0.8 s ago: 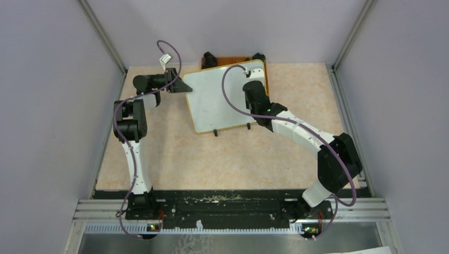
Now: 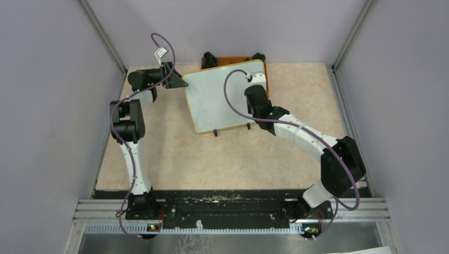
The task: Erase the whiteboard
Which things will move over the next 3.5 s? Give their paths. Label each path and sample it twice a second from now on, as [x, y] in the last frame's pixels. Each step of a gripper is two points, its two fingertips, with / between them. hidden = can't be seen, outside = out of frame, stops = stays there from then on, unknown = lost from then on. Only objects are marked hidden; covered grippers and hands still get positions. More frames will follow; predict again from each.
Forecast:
blue eraser: hidden hidden hidden [266, 153] [252, 165] [247, 163] stops
robot's left gripper: [188, 83]/[187, 84] [170, 80]/[169, 81] [153, 96]/[153, 97] [164, 125]/[164, 125] stops
robot's right gripper: [254, 101]/[255, 101] [257, 100]/[258, 99] [274, 115]/[276, 115] [265, 151]/[267, 150] [250, 164]/[252, 163] [235, 165]/[249, 160] [239, 161]/[254, 156] [243, 151]/[260, 147]

